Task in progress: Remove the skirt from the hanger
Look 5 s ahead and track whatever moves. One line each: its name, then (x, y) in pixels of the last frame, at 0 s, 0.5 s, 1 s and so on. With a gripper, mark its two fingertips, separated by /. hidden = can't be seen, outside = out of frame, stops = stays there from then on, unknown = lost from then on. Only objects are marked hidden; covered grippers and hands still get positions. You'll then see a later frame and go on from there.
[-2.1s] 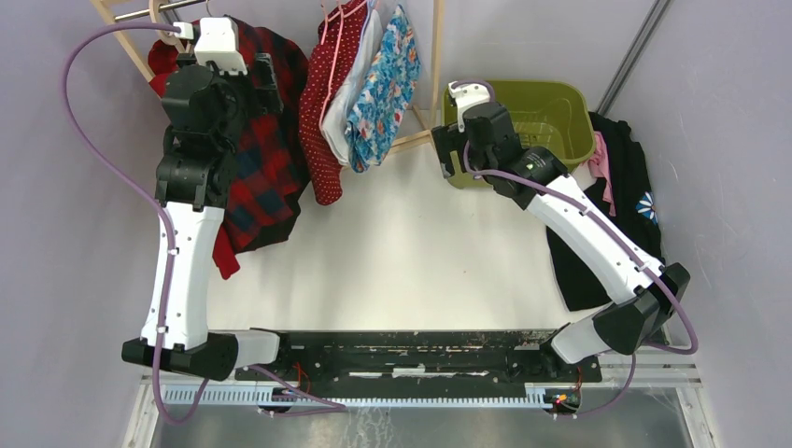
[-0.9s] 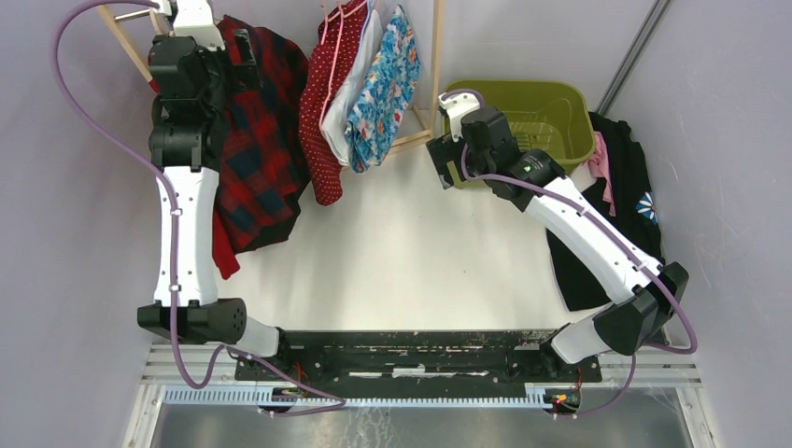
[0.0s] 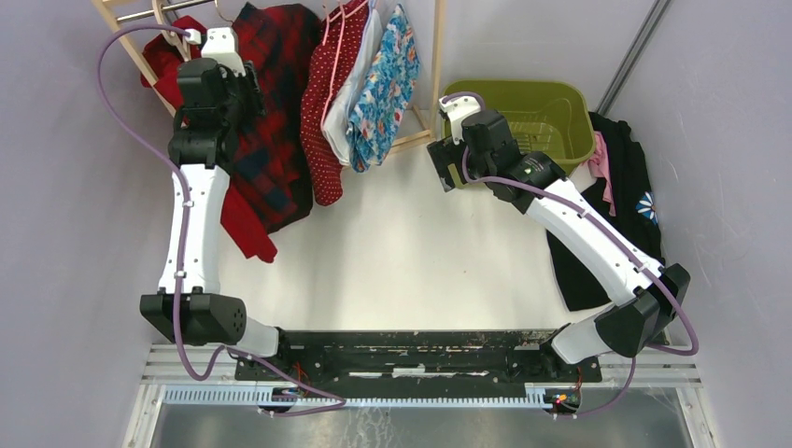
red pleated skirt: (210, 136) (203, 134) (195, 131) (196, 133) (203, 137) (211, 141) (212, 142) (213, 140) (224, 130) (230, 124) (231, 126)
beige wooden hanger: (179, 47) (180, 49) (180, 51) (182, 50) (185, 48) (183, 45) (183, 47) (185, 48) (193, 43) (201, 38) (214, 34)
robot's left gripper: (246, 94)/(264, 92) (238, 89)/(256, 87) (234, 68)/(252, 65) (248, 74)/(267, 72) (247, 66)/(289, 77) (187, 38)/(216, 36) (178, 88)/(209, 82) (169, 106)/(203, 101) (203, 113)/(223, 112) (217, 107)/(235, 106) (203, 90)/(222, 87)
robot's right gripper: (443, 172)/(478, 154) (444, 176)/(478, 158) (443, 179)/(477, 161) (443, 181)/(476, 162) (443, 183)/(476, 164) (444, 186)/(476, 168) (440, 192)/(472, 174) (438, 199)/(470, 182) (440, 205)/(472, 188) stops

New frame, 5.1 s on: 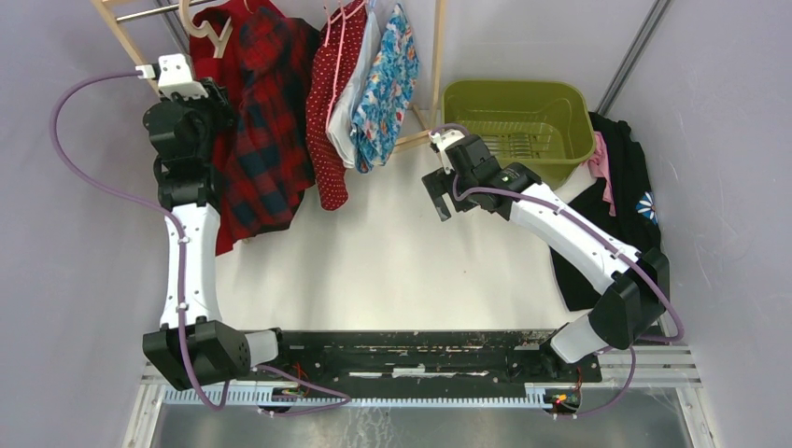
red pleated skirt: (231, 126) (240, 134) (248, 143) (254, 144) (249, 132) (236, 118) (235, 114) (237, 121) (260, 168) (297, 232) (332, 250)
beige wooden hanger: (215, 33) (221, 33) (209, 32) (204, 33) (204, 37) (196, 43) (191, 44) (198, 66) (238, 104) (298, 153) (336, 175)
red and navy plaid garment: (269, 121) (285, 118) (286, 118) (288, 115) (286, 113) (282, 116) (285, 116) (286, 122) (303, 130) (340, 128) (366, 106)
red polka-dot garment: (332, 104) (339, 104) (336, 103) (335, 103) (336, 104) (334, 105) (336, 105) (337, 105) (345, 107) (364, 100) (374, 83)
pale grey garment: (355, 93) (363, 92) (358, 91) (357, 90) (358, 91) (355, 93) (358, 90) (358, 90) (367, 92) (388, 88) hidden
blue floral garment: (385, 92) (393, 92) (387, 91) (385, 91) (387, 92) (383, 92) (384, 89) (384, 89) (388, 90) (402, 88) hidden
robot's left gripper: (208, 90)/(227, 87) (228, 95)/(261, 96) (185, 43)/(217, 43) (217, 78)/(249, 74) (234, 89)/(239, 88) (224, 87)/(230, 85) (221, 82)/(227, 81) (221, 98)/(227, 97) (266, 166)/(271, 165) (315, 208)/(319, 209) (337, 246)/(340, 249)
robot's right gripper: (441, 208)/(472, 191) (441, 209)/(472, 192) (442, 209)/(473, 193) (442, 212)/(472, 195) (440, 212)/(471, 195) (439, 214)/(469, 197) (438, 215)/(468, 199) (438, 216)/(468, 199) (437, 210)/(467, 193) (434, 201)/(464, 185) (448, 191)/(479, 175)

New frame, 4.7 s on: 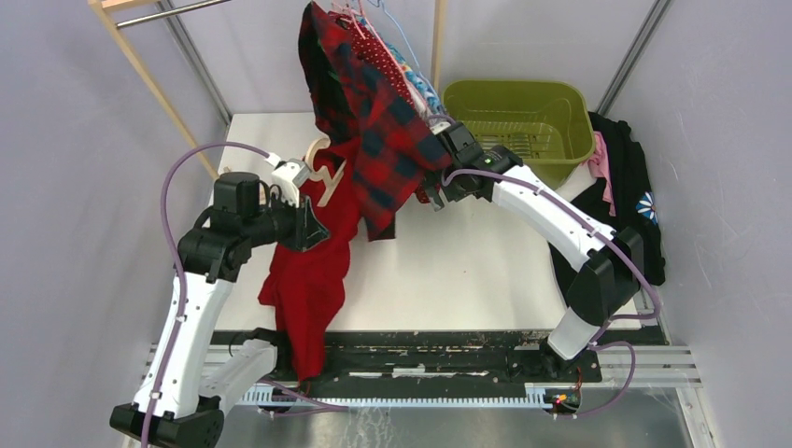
red pleated skirt: (314, 254) (349, 248) (389, 193) (399, 201) (391, 250) (404, 245) (399, 240) (394, 242) (394, 251) (413, 243) (438, 229)
beige wooden hanger: (327, 177) (344, 173) (356, 120) (370, 127) (398, 174) (413, 183) (409, 182) (404, 181) (402, 183) (408, 176) (419, 166)
red and navy plaid garment: (369, 118) (363, 95) (383, 62) (354, 76) (325, 98) (329, 92) stops
red polka-dot garment: (377, 87) (371, 81) (353, 60) (352, 65) (359, 72) stops
robot's left gripper: (326, 231)/(330, 233) (341, 234)/(344, 238) (361, 189)/(362, 193) (378, 165)/(379, 169) (377, 219)/(380, 222) (386, 224)/(388, 228) (382, 223)/(384, 228) (380, 223)/(382, 228) (372, 218)/(374, 223) (378, 201)/(383, 211) (366, 169)/(385, 201)
robot's right gripper: (437, 201)/(466, 185) (466, 165)/(501, 153) (483, 136)/(524, 129) (504, 125)/(549, 119) (525, 133)/(572, 115) (445, 182)/(470, 151) (437, 197)/(458, 165) (427, 203)/(445, 171) (429, 203)/(430, 201) (439, 195)/(441, 191) (446, 191)/(448, 187)

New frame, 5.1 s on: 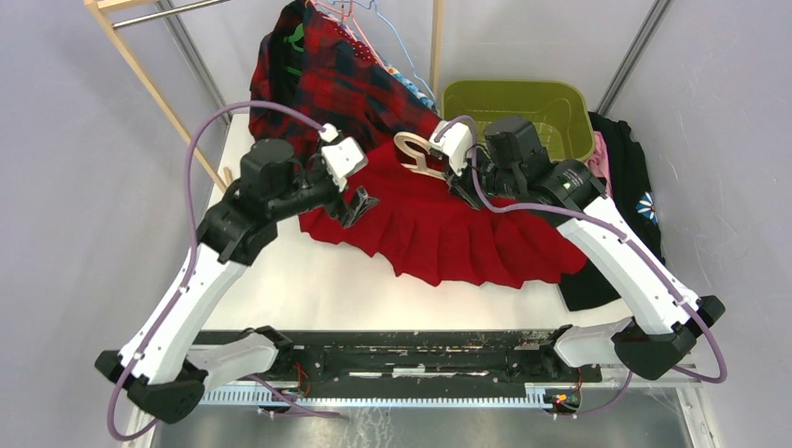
red pleated skirt: (445, 225) (455, 226) (460, 229) (452, 227) (442, 225) (450, 228) (462, 230) (462, 231) (466, 235) (474, 241) (482, 247)
beige wooden hanger: (422, 163) (428, 162) (433, 163) (421, 161) (408, 158) (415, 160) (421, 167) (421, 167) (426, 166) (433, 167) (440, 168)
robot's left gripper: (360, 167)/(380, 199) (394, 134)/(411, 161) (417, 148)/(417, 148) (377, 154)/(377, 154) (350, 183)/(350, 183) (335, 121)/(356, 146) (393, 146)/(399, 169) (420, 151)/(422, 174) (427, 161)/(428, 181) (436, 176)/(436, 184) (449, 188)/(448, 193)
robot's right gripper: (450, 190)/(452, 186) (457, 191)/(459, 187) (460, 191)/(463, 188) (453, 185)/(455, 181) (438, 183)/(440, 179) (456, 183)/(459, 180) (452, 192)/(454, 188) (450, 193)/(452, 190) (450, 187)/(452, 183) (458, 190)/(460, 186) (467, 195)/(470, 191)

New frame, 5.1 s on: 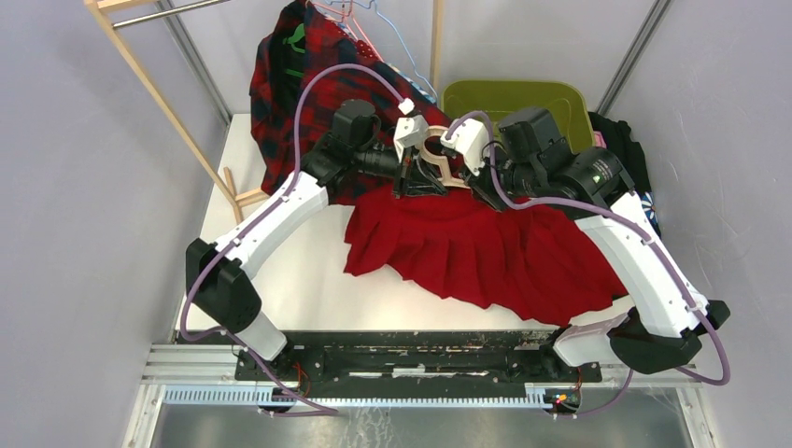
red pleated skirt: (483, 248) (463, 241) (431, 234) (411, 237) (397, 236) (389, 224) (393, 208) (386, 204) (397, 188) (411, 172) (399, 183)
beige wooden hanger: (441, 168) (440, 167) (433, 165) (423, 165) (415, 163) (412, 155) (412, 146) (406, 140) (413, 122) (421, 104) (410, 121)
red and navy plaid garment: (327, 105) (325, 104) (321, 102) (318, 101) (319, 99) (322, 96) (324, 94) (323, 92) stops
robot's left gripper: (450, 193)/(450, 194) (450, 181)/(450, 181) (432, 184)/(432, 184) (425, 179)/(425, 179) (411, 182)/(411, 182) (399, 174)/(399, 174) (393, 165)/(393, 165) (384, 162)/(384, 162) (384, 156)/(384, 156) (416, 118)/(416, 118) (416, 128)/(416, 128)
robot's right gripper: (470, 195)/(472, 191) (471, 184)/(474, 180) (443, 167)/(464, 138) (440, 179)/(461, 153) (441, 164)/(454, 151) (464, 147)/(464, 147) (480, 129)/(480, 129) (467, 115)/(467, 115) (461, 117)/(461, 117) (414, 116)/(414, 116) (434, 120)/(434, 120)

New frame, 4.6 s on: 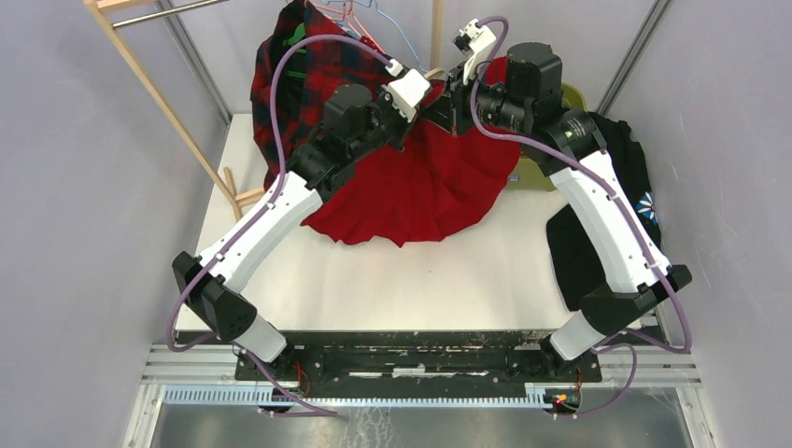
red pleated skirt: (415, 167) (394, 189) (378, 207) (384, 204) (382, 204) (368, 211) (374, 219) (387, 227) (399, 235) (411, 239) (422, 233)
beige wooden hanger: (423, 99) (405, 129) (391, 150) (398, 138) (396, 141) (384, 162) (383, 172) (386, 178) (389, 184) (392, 180) (395, 170)
robot's left gripper: (419, 112)/(419, 112) (403, 148)/(403, 148) (375, 170)/(375, 170) (392, 152)/(392, 152) (388, 149)/(388, 149) (371, 168)/(371, 168) (387, 181)/(387, 181) (393, 186)/(393, 186) (393, 188)/(393, 188) (379, 164)/(385, 182) (371, 163)/(379, 180)
robot's right gripper: (418, 113)/(418, 113) (445, 117)/(445, 117) (460, 110)/(460, 110) (406, 137)/(406, 137) (416, 157)/(429, 142) (434, 156)/(464, 126) (423, 172)/(445, 144) (409, 199)/(427, 172) (418, 195)/(418, 195) (431, 193)/(432, 191) (438, 185)/(439, 183)

